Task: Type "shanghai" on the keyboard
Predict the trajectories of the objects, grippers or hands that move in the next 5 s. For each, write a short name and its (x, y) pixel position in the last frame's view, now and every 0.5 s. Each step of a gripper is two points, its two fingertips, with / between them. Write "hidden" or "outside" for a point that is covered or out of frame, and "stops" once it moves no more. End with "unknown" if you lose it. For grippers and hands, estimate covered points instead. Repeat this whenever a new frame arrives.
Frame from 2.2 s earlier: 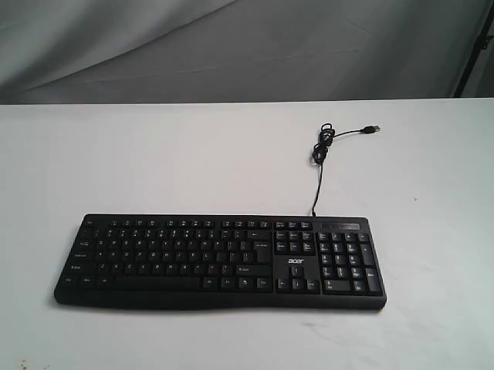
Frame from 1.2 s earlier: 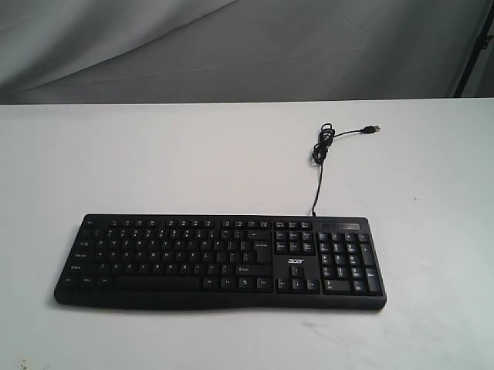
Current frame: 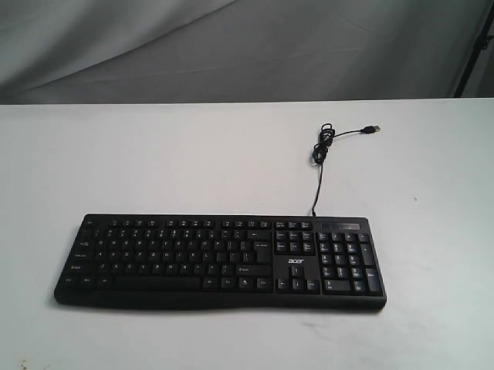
robot's right gripper: outside outside outside (359, 51)/(359, 51) (186, 148)/(186, 148) (120, 212)/(120, 212) (100, 250)/(100, 250) (104, 256)/(104, 256) (104, 257)/(104, 257) (106, 224)/(106, 224) (160, 242)/(160, 242)

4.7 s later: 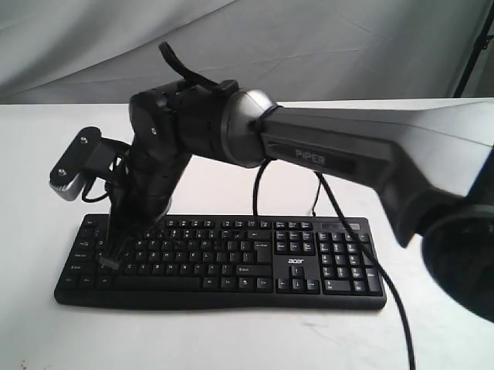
robot's right gripper: (124, 233)/(124, 233) (159, 244)/(159, 244) (157, 247)/(157, 247) (159, 249)/(159, 249) (161, 254)/(161, 254) (160, 253)/(160, 253) (104, 238)/(104, 238) (86, 247)/(86, 247) (88, 256)/(88, 256) (88, 258)/(88, 258) (102, 239)/(102, 239)

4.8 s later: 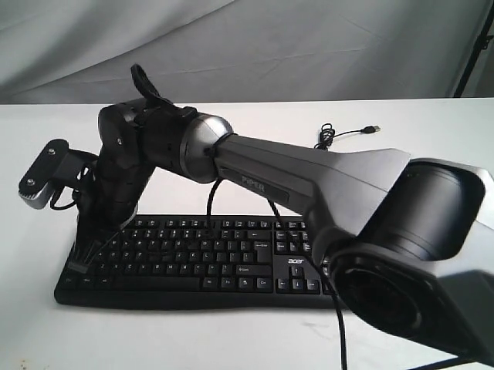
robot's right gripper: (91, 239)/(91, 239) (137, 246)/(137, 246) (153, 269)/(153, 269) (160, 268)/(160, 268) (164, 265)/(164, 265) (166, 270)/(166, 270) (151, 244)/(151, 244) (150, 250)/(150, 250) (152, 253)/(152, 253) (149, 254)/(149, 254) (146, 256)/(146, 256)

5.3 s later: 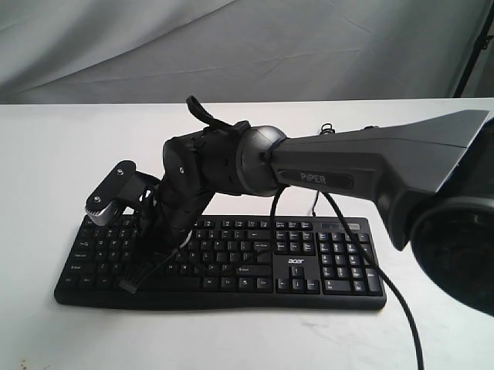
robot's right gripper: (146, 261)/(146, 261) (147, 258)/(147, 258) (150, 256)/(150, 256) (150, 255)/(150, 255) (157, 249)/(157, 249) (155, 246)/(155, 246) (157, 252)/(157, 252) (158, 255)/(158, 255) (159, 256)/(159, 256) (156, 250)/(156, 250) (115, 240)/(115, 240)

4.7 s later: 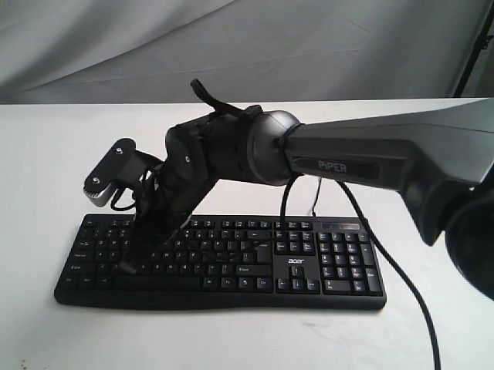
robot's right gripper: (144, 237)/(144, 237) (95, 244)/(95, 244) (87, 252)/(87, 252) (91, 256)/(91, 256) (93, 243)/(93, 243) (170, 230)/(170, 230) (179, 241)/(179, 241) (185, 237)/(185, 237) (187, 244)/(187, 244) (187, 241)/(187, 241) (188, 201)/(188, 201)

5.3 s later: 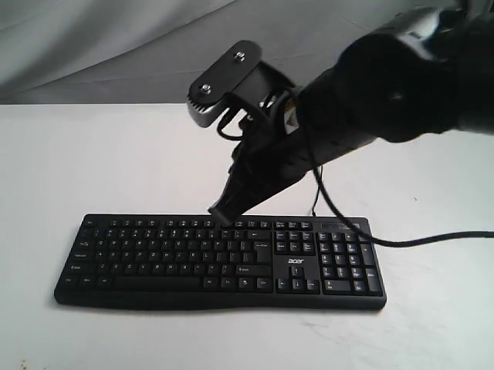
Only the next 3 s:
robot's right gripper: (230, 181)/(230, 181) (241, 131)/(241, 131) outside outside stops

